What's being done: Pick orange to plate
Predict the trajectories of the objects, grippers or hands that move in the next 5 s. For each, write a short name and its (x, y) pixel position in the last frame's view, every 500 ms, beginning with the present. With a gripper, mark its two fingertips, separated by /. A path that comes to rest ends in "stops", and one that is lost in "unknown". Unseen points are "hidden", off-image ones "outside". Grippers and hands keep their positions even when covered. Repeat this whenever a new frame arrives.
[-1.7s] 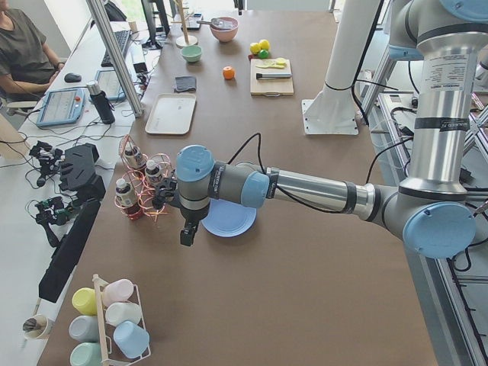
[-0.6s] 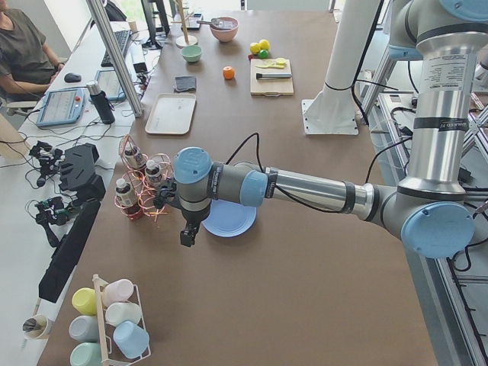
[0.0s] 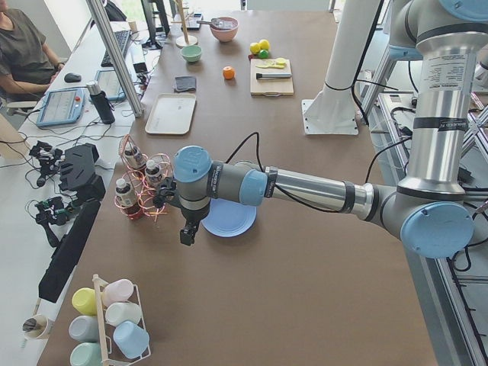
blue plate: (229, 213) (229, 213) (229, 213) (229, 213) (229, 213) (229, 213) (229, 213) (229, 212) (228, 209) (223, 185) (219, 161)
robot's left gripper: (191, 242)/(203, 217) (190, 240)/(202, 215) (193, 237)/(204, 213) (197, 236)/(206, 212) (198, 247)/(207, 224) (205, 242)/(212, 224) (210, 240)/(215, 225) (213, 240)/(217, 227) (216, 235)/(217, 232) (212, 215)/(212, 214) (216, 177)/(216, 176)
robot's right gripper: (242, 4)/outside (242, 4)/outside (244, 5)/outside (247, 7)/(242, 2) (249, 8)/(244, 3) (249, 8)/(245, 3) (249, 8)/(245, 3) (249, 8)/(244, 3) (248, 8)/(244, 3) (240, 10)/(236, 5) (232, 34)/(230, 29)

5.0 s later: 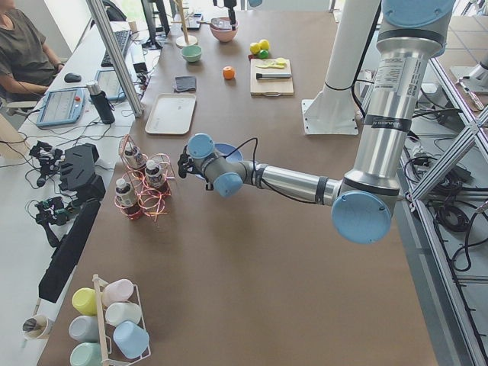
blue plate: (218, 162) (228, 146) (238, 130) (245, 120) (249, 118) (254, 117) stops
orange: (229, 72) (229, 72) (229, 72) (229, 72) (229, 72) (229, 72) (237, 80) (248, 92) (259, 105) (261, 110) (261, 112)
robot's left gripper: (214, 180)/(214, 179) (226, 155)/(226, 154) (238, 141)/(238, 140) (251, 135)/(251, 135) (257, 132)/(257, 131) (257, 131)/(257, 128) (252, 136)/(250, 120) (237, 151)/(237, 134) (235, 159)/(235, 142) stops
robot's right gripper: (232, 31)/(230, 26) (233, 58)/(231, 51) (229, 69)/(227, 61) (227, 74)/(224, 66) (226, 76)/(224, 68) (225, 76)/(223, 69) (230, 79)/(230, 73) (249, 99)/(249, 92) (257, 112)/(257, 104) (259, 115)/(258, 107) (258, 117)/(258, 109)

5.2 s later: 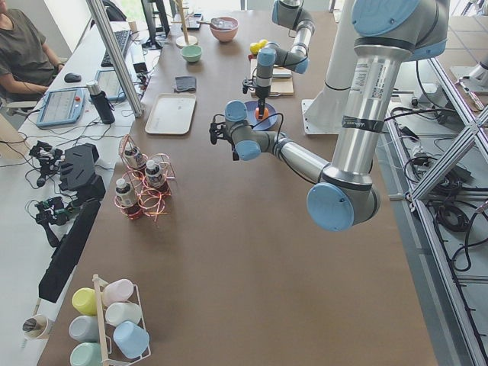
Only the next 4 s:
robot's left gripper: (235, 158)/(235, 141) (232, 157)/(232, 139) (225, 186)/(227, 166) (215, 224)/(220, 200) (206, 250)/(212, 224) (217, 264)/(221, 236) (220, 264)/(224, 237) (224, 267)/(227, 239) (224, 268)/(226, 240)
robot's right gripper: (257, 118)/(257, 110) (251, 101)/(252, 92) (241, 60)/(239, 52) (242, 24)/(238, 18) (244, 8)/(239, 3) (242, 5)/outside stops

